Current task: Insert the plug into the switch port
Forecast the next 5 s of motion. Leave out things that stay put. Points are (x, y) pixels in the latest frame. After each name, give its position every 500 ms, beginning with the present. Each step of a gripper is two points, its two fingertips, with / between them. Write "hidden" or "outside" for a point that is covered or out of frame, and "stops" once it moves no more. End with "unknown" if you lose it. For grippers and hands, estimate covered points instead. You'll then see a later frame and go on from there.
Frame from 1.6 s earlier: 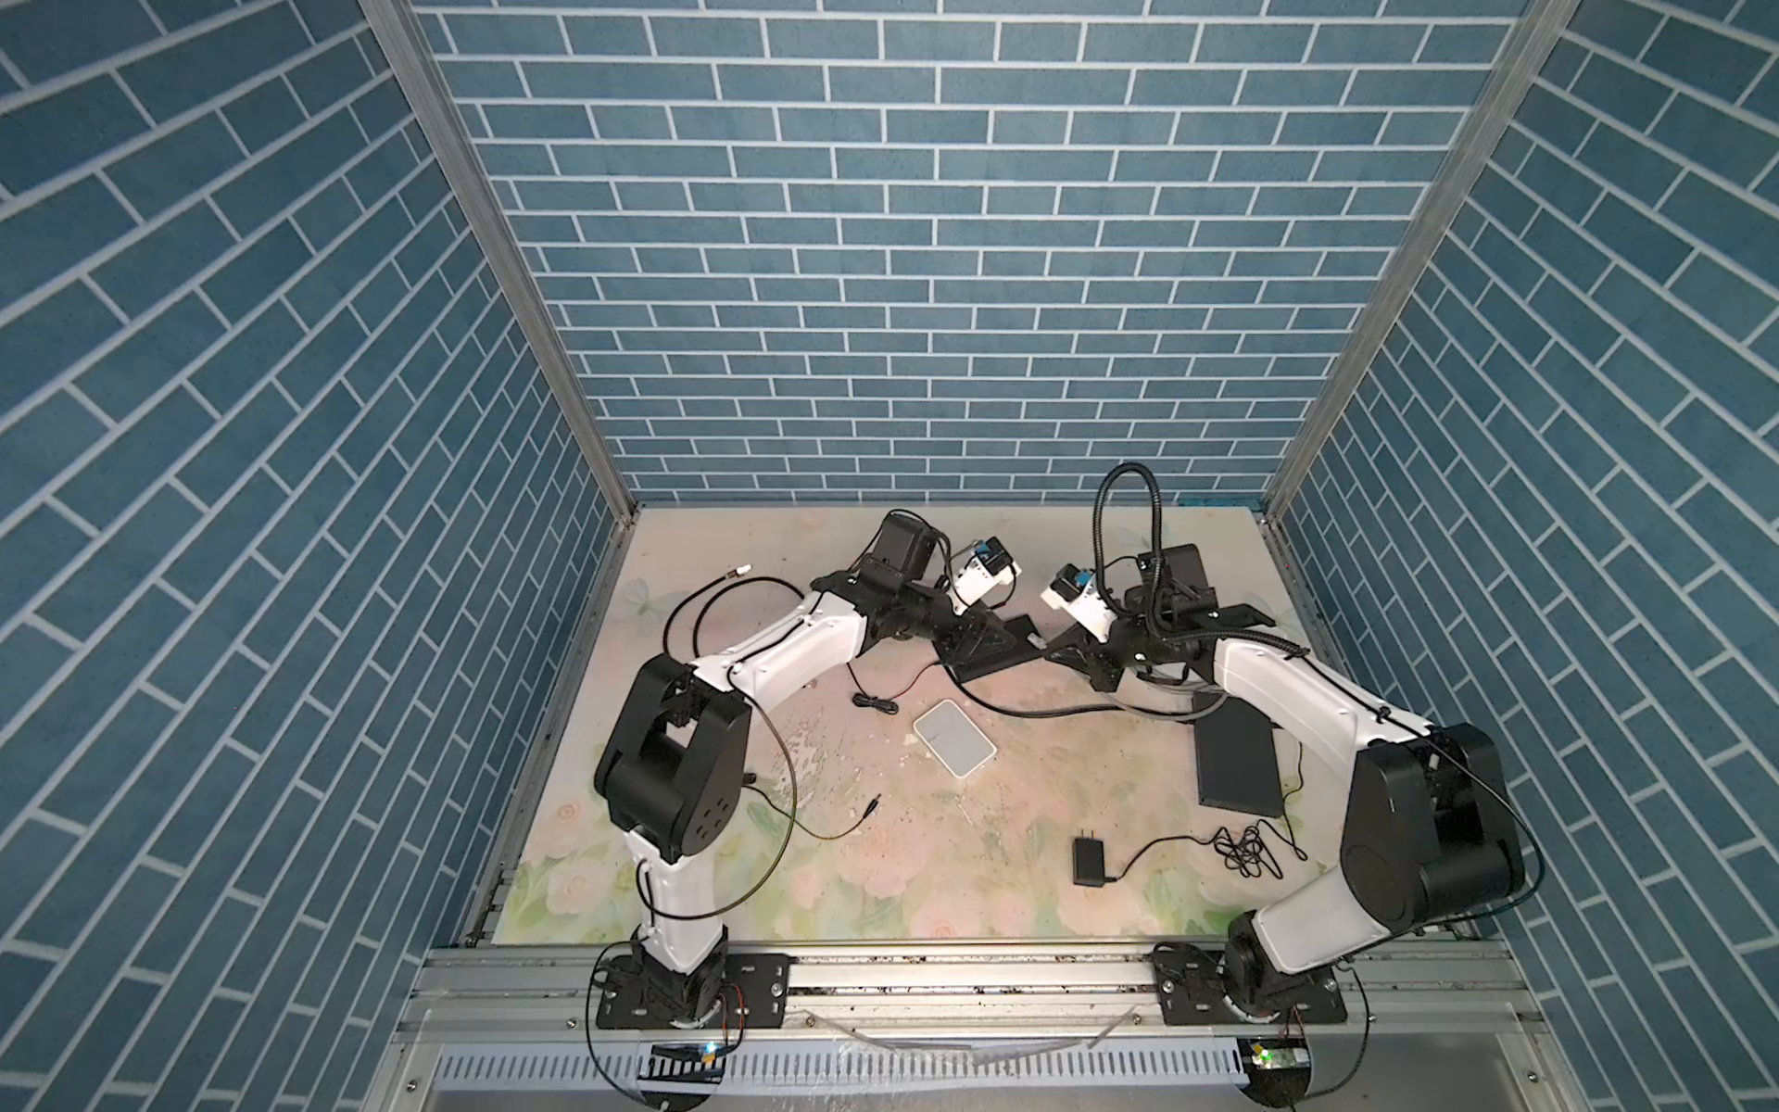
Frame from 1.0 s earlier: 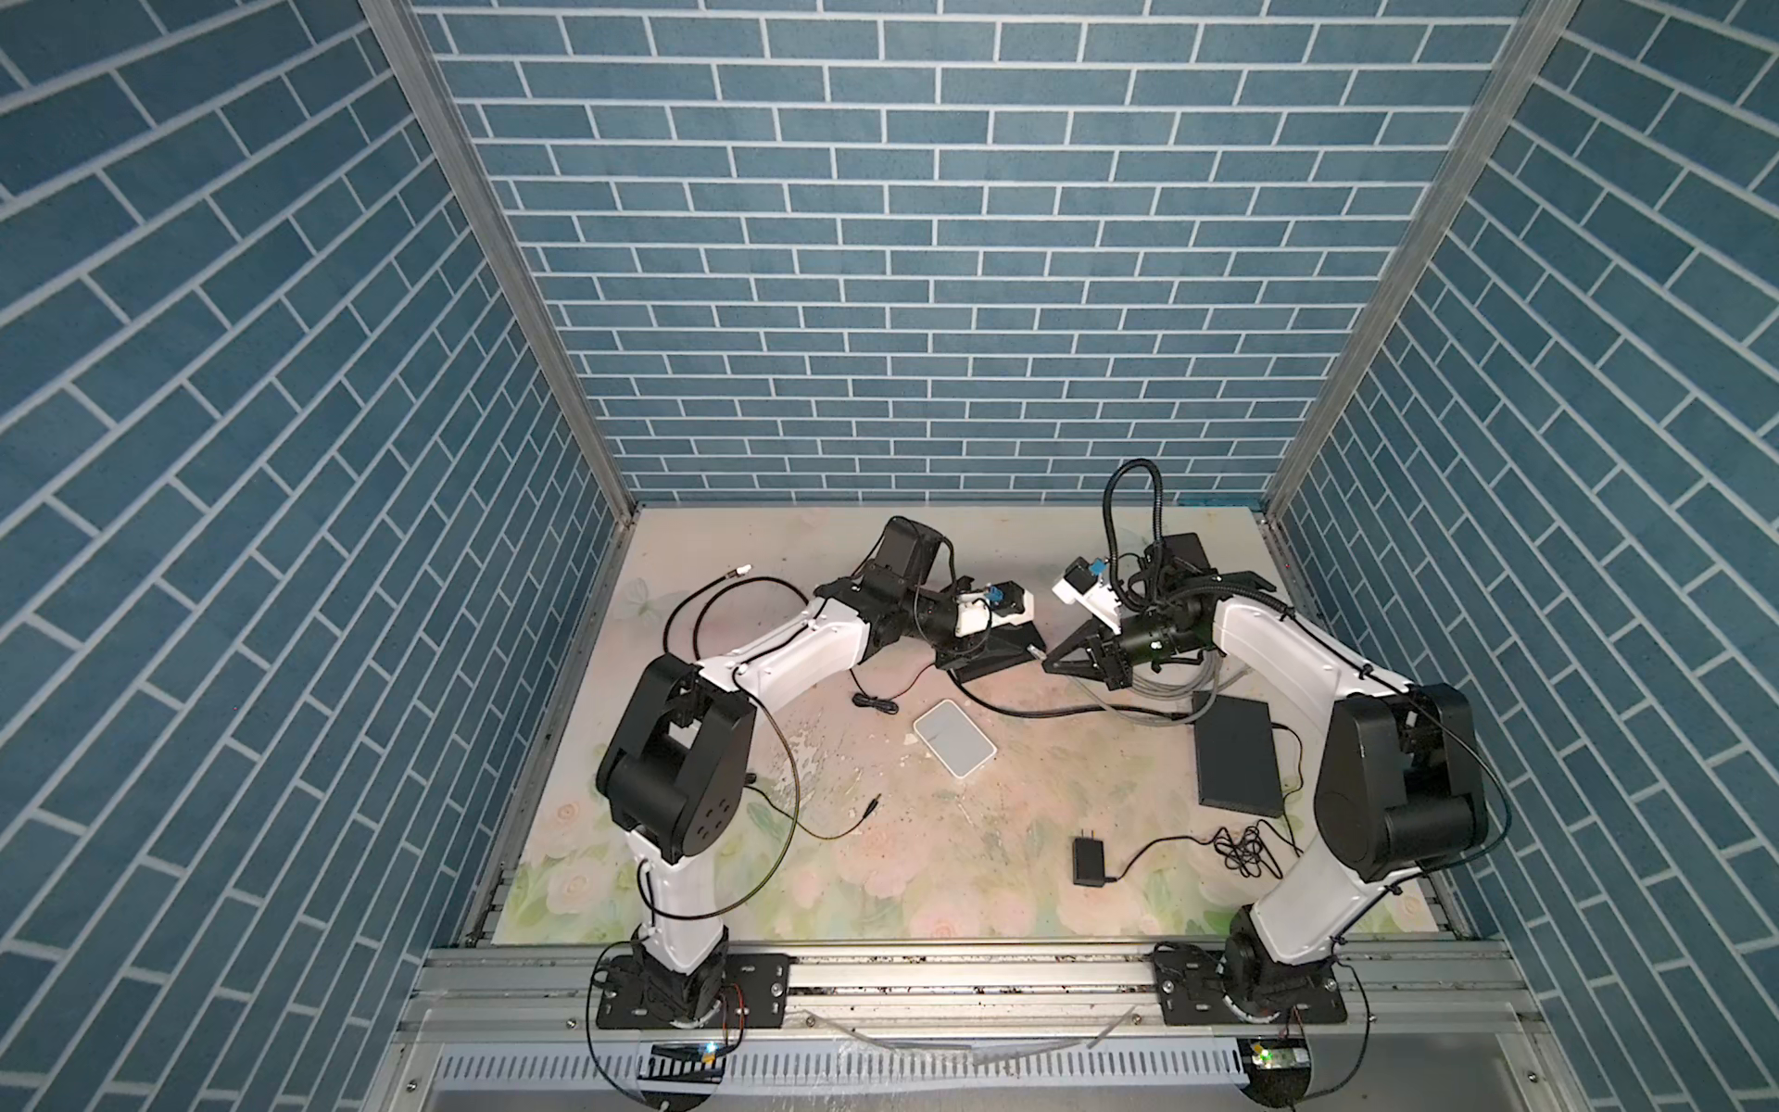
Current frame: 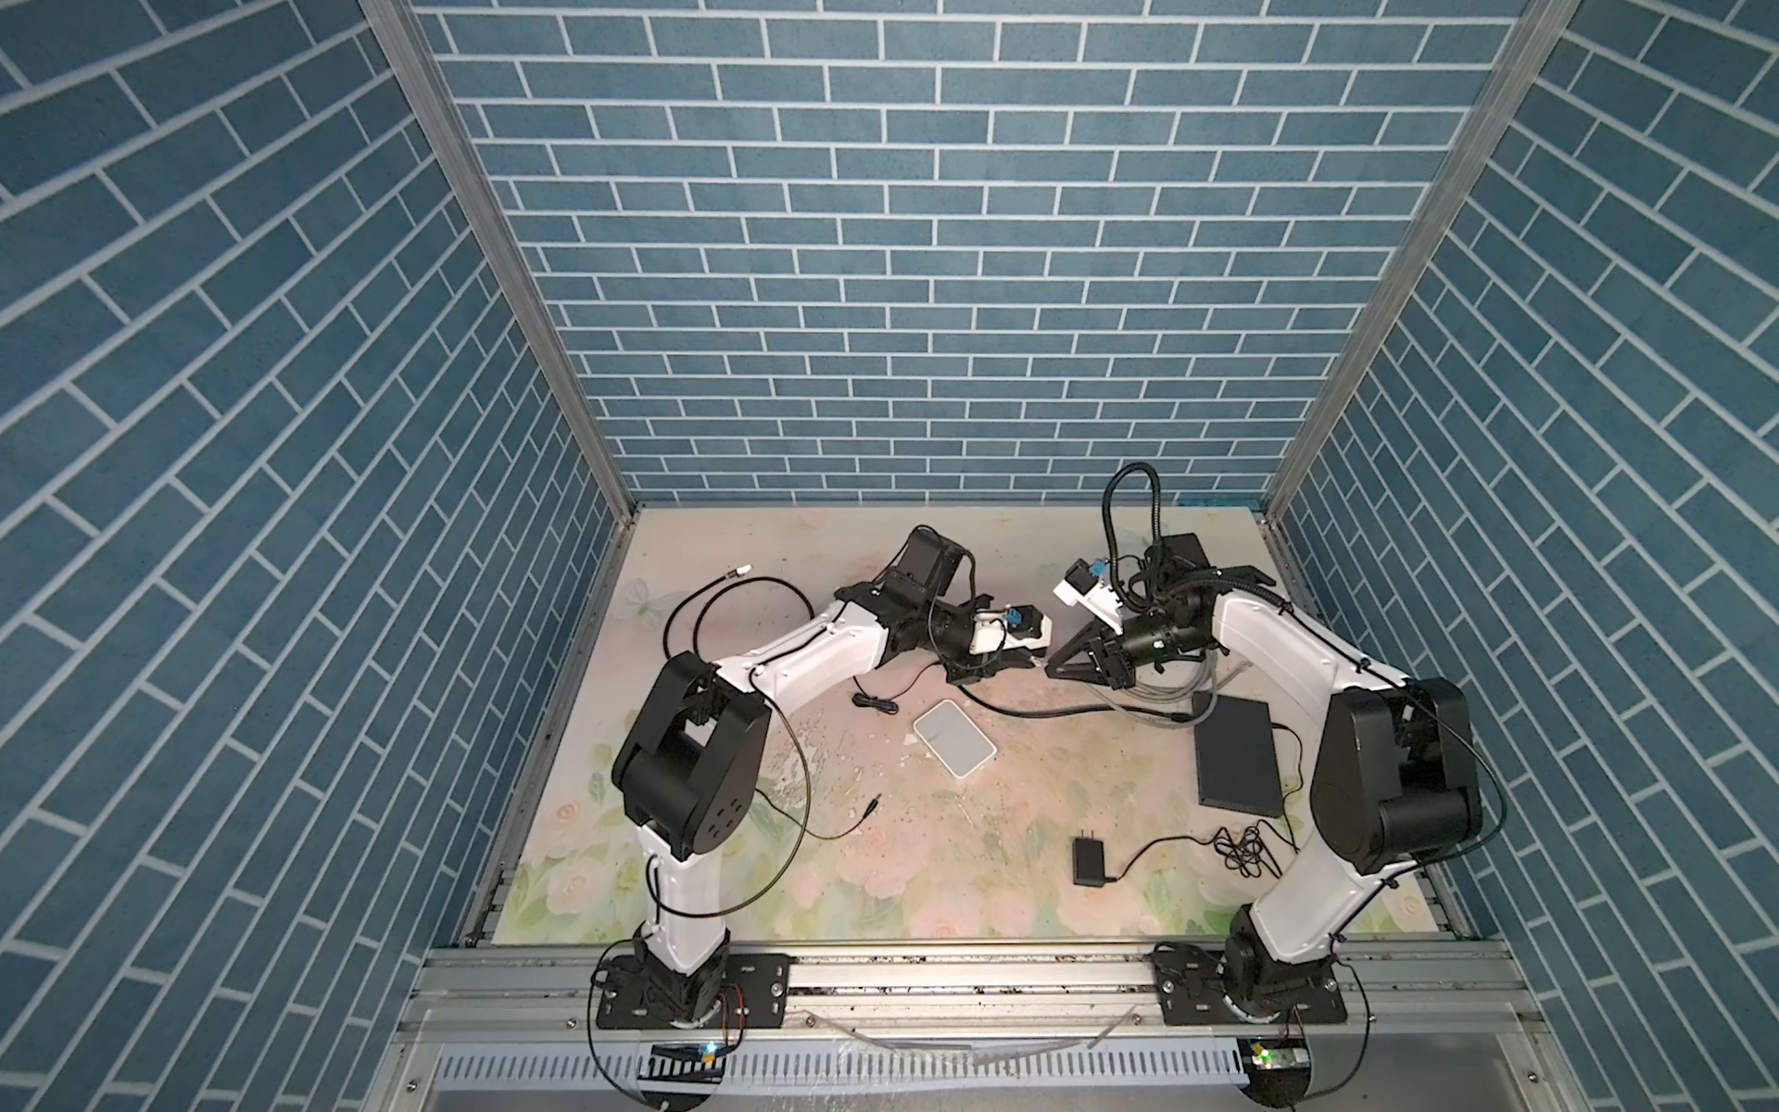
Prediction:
coiled grey ethernet cable: (1156, 678) (1156, 671) (1156, 663) (1156, 656) (1156, 648) stops
robot's left gripper: (1033, 660)/(1033, 665) (1043, 648)/(1044, 651) (1027, 633)/(1029, 634) stops
robot's right gripper: (1047, 672)/(1048, 668) (1051, 651)/(1058, 633) (1064, 658)/(1076, 636) (1044, 651)/(1056, 629) (1046, 646)/(1058, 623) (1044, 649)/(1051, 631) (1043, 642)/(1050, 624) (1041, 639)/(1045, 627) (1036, 645)/(1039, 633) stops

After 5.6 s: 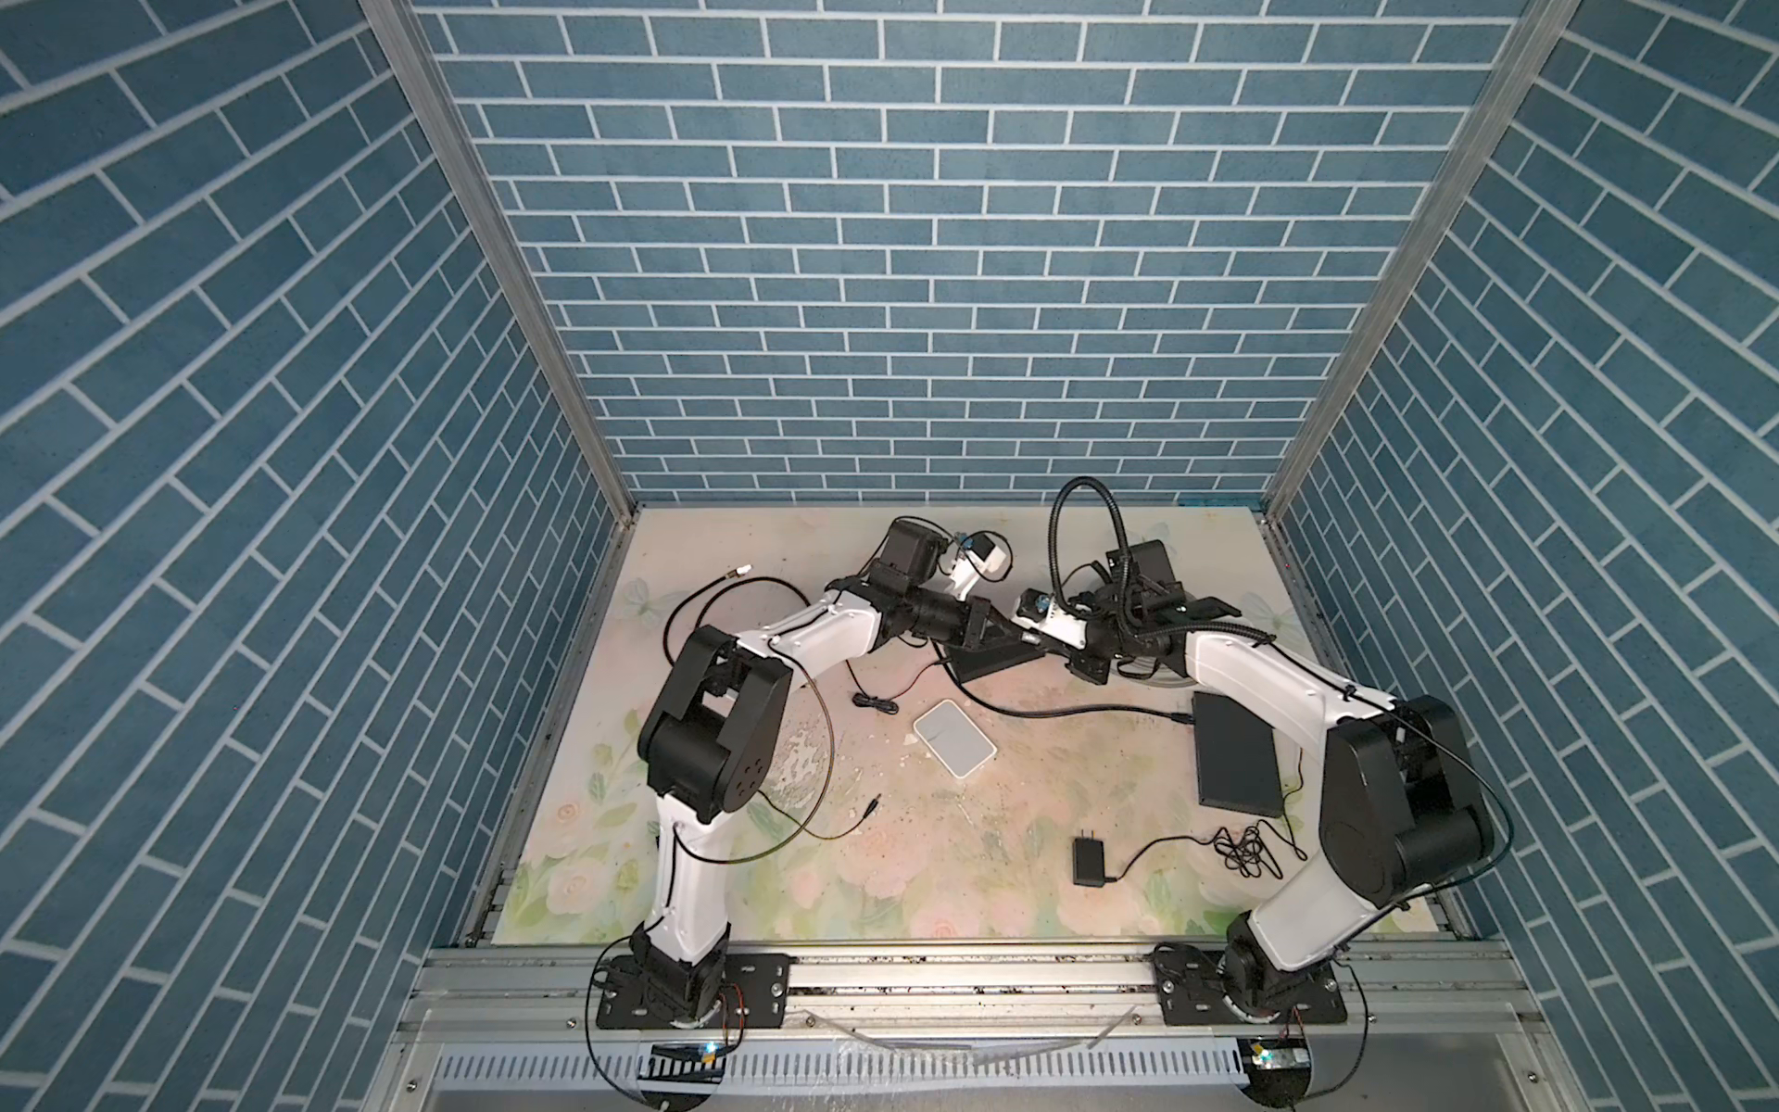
black power adapter: hidden hidden hidden (858, 623) (878, 598) (876, 581) stops
robot's left gripper: (1012, 634)/(1016, 634) (974, 657)/(979, 658) (977, 688)/(986, 690) (963, 676)/(971, 677) (955, 642)/(964, 643) (952, 616)/(961, 616) (943, 620)/(952, 621) (955, 612)/(962, 613) (962, 603)/(968, 603) (965, 599)/(972, 599) (953, 610)/(964, 611)
robot's right gripper: (1041, 645)/(1042, 642) (1062, 638)/(1063, 636) (1051, 578)/(1053, 576) (1015, 591)/(1016, 589) (1006, 625)/(1007, 624) (999, 637)/(1000, 635) (1034, 609)/(1035, 608) (1036, 623)/(1037, 621) (1028, 644)/(1029, 643) (1038, 637)/(1039, 635) (1060, 643)/(1060, 640)

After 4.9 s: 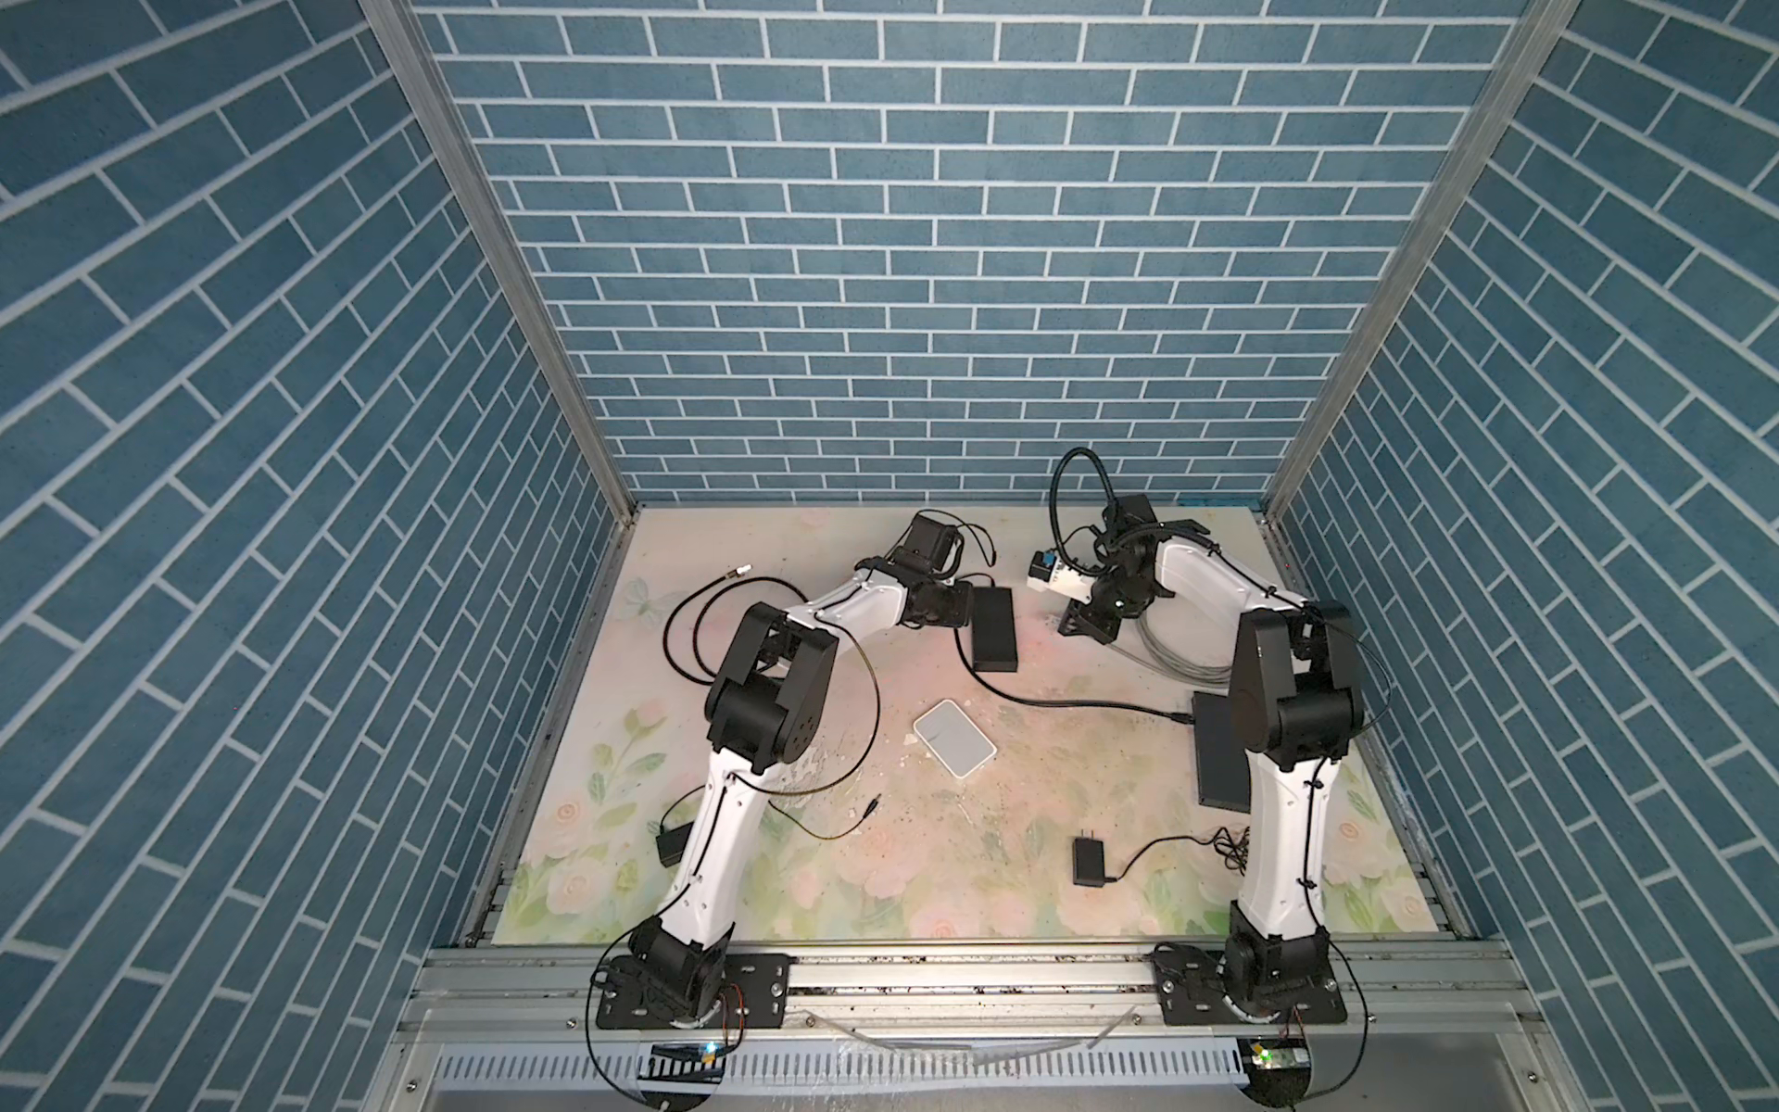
robot's left gripper: (956, 610)/(966, 611) (954, 629)/(977, 630) (966, 637)/(992, 639) (973, 637)/(998, 640) (970, 635)/(990, 632) (973, 634)/(991, 629) (960, 644)/(979, 638) (968, 638)/(986, 631) (1003, 643)/(1019, 634) (1012, 638)/(1019, 634) (1018, 642)/(1021, 641)
robot's right gripper: (1061, 632)/(1062, 629) (1056, 668)/(1057, 665) (1048, 671)/(1048, 668) (1038, 665)/(1038, 663) (1033, 667)/(1033, 664) (1028, 667)/(1028, 664) (1027, 668)/(1027, 665) (1029, 649)/(1029, 647) stops

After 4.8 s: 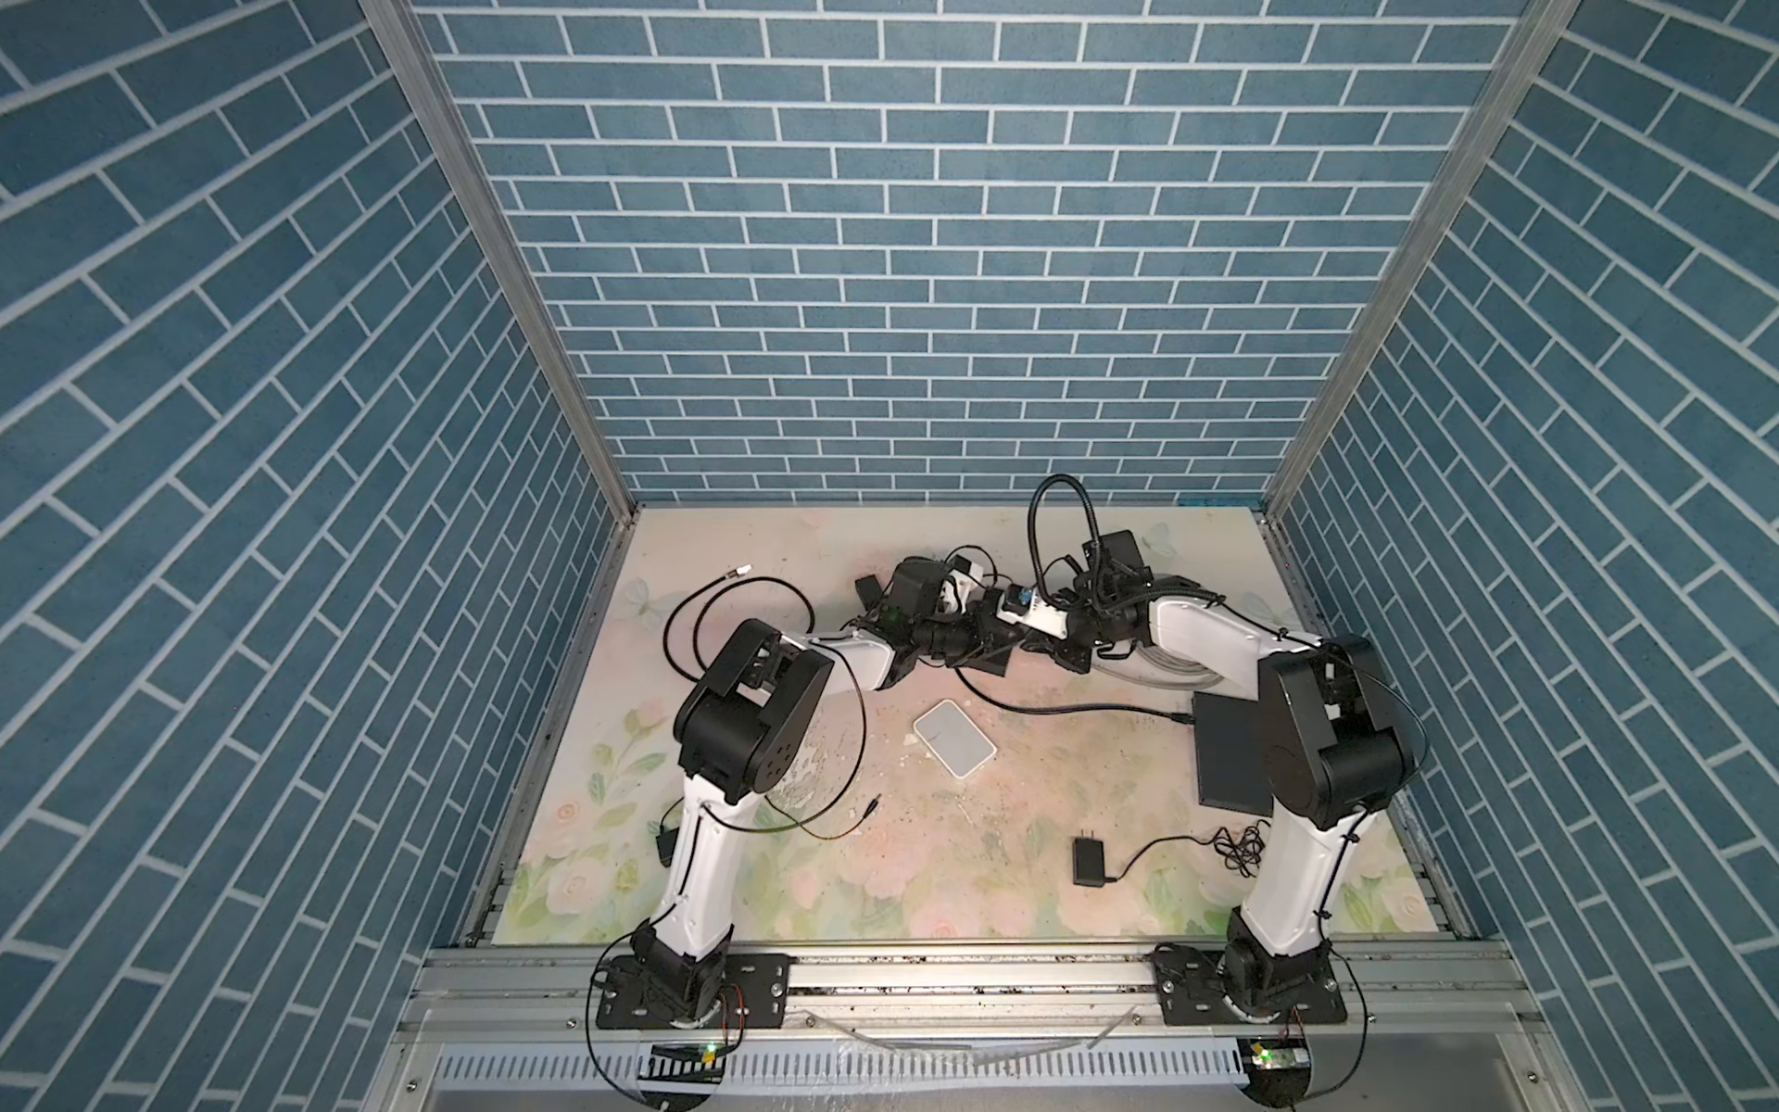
robot's left gripper: (1019, 637)/(1022, 635) (1018, 640)/(1021, 639) (1022, 637)/(1024, 635) (1019, 635)/(1024, 632) (963, 623)/(977, 620) (963, 642)/(979, 640) (968, 652)/(983, 649) stops
robot's right gripper: (1023, 647)/(1023, 642) (1034, 657)/(1036, 646) (1031, 654)/(1032, 646) (1030, 650)/(1031, 648) (1045, 677)/(1046, 675) (1038, 682)/(1038, 681) (1034, 675)/(1034, 673) stops

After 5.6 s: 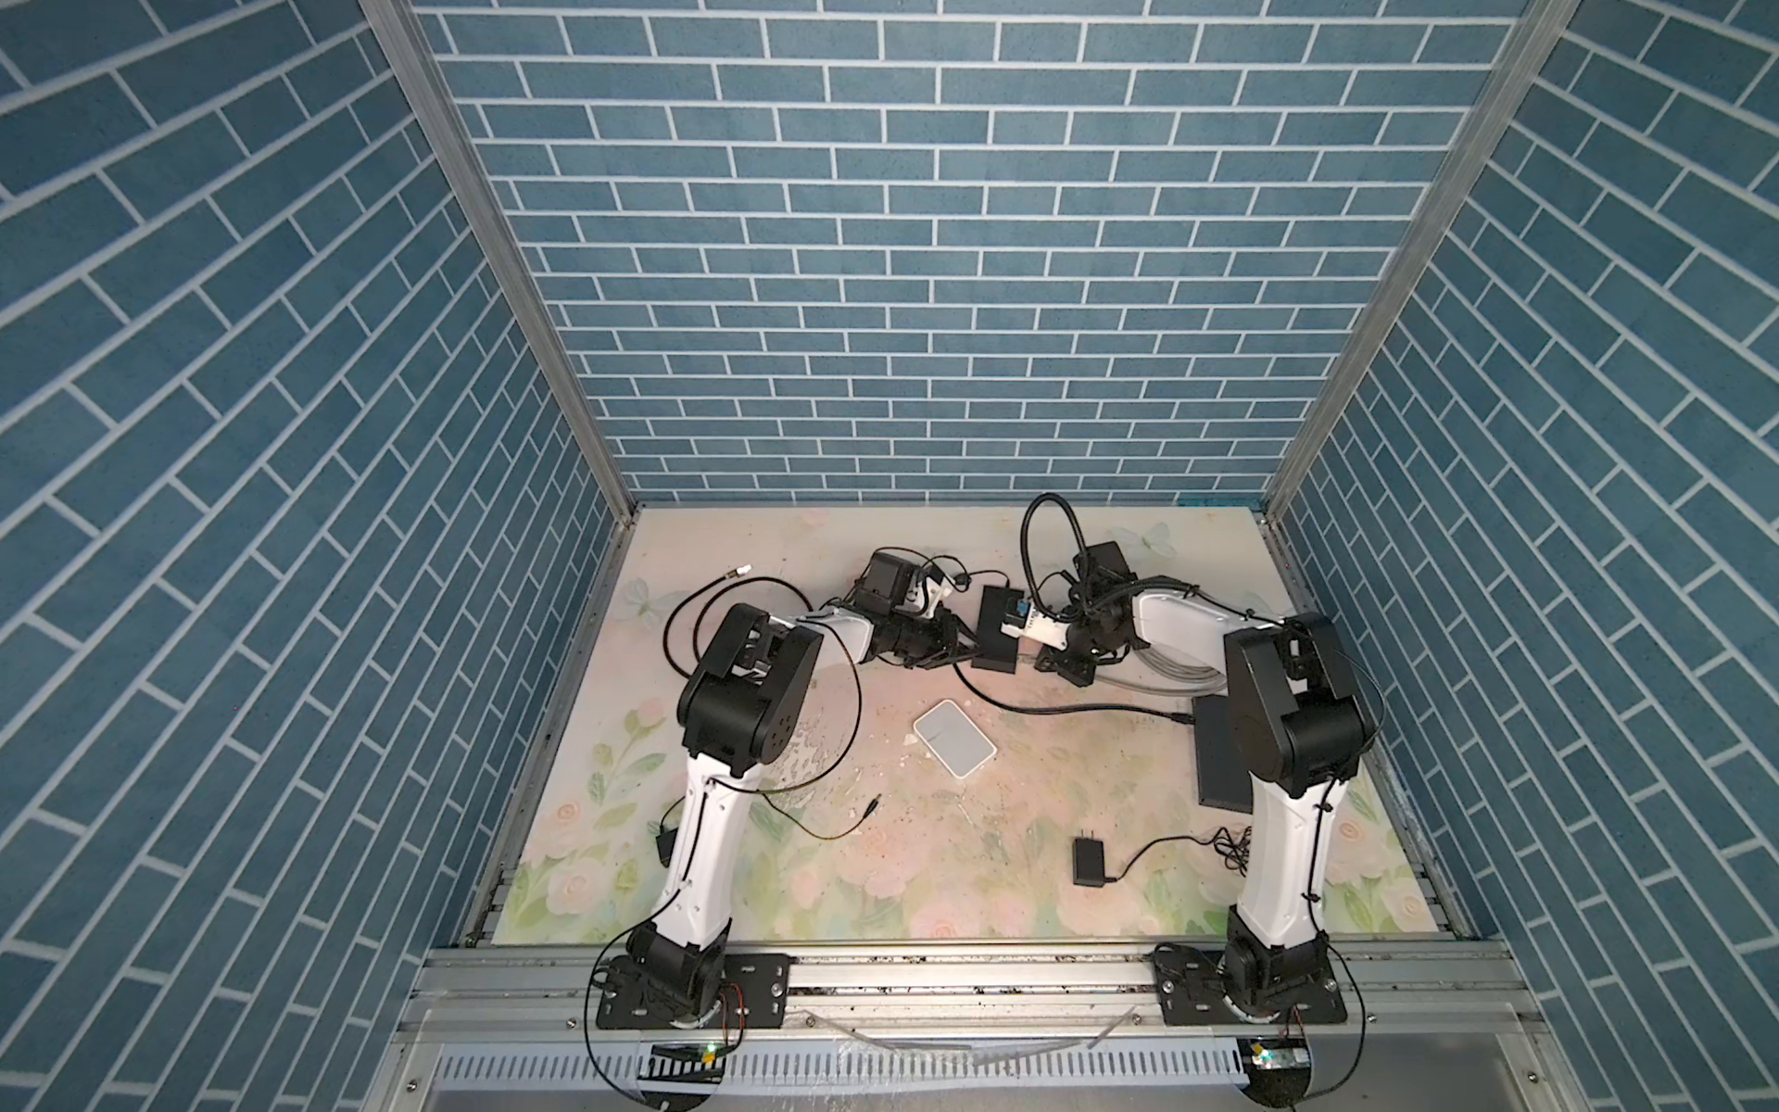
long black ethernet cable: (895, 645) (875, 652) (848, 659) stops
black power adapter: (870, 592) (858, 597) (848, 614) (764, 609) (768, 609) (796, 604) (830, 590) (831, 592) (843, 592) (858, 588) (867, 584)
robot's left gripper: (976, 655)/(988, 650) (977, 655)/(988, 649) (990, 678)/(1001, 673) (948, 632)/(962, 628) (925, 646)/(941, 642) (924, 642)/(942, 638) (941, 626)/(958, 623) (939, 628)/(960, 625) (951, 641)/(973, 640) (953, 651)/(975, 650) (956, 659)/(976, 657)
robot's right gripper: (1034, 666)/(1034, 665) (1030, 655)/(1030, 654) (1001, 650)/(1002, 648) (1005, 637)/(1006, 635) (1004, 615)/(1005, 614) (1000, 641)/(1000, 640) (990, 657)/(991, 655) (1021, 665)/(1021, 663) stops

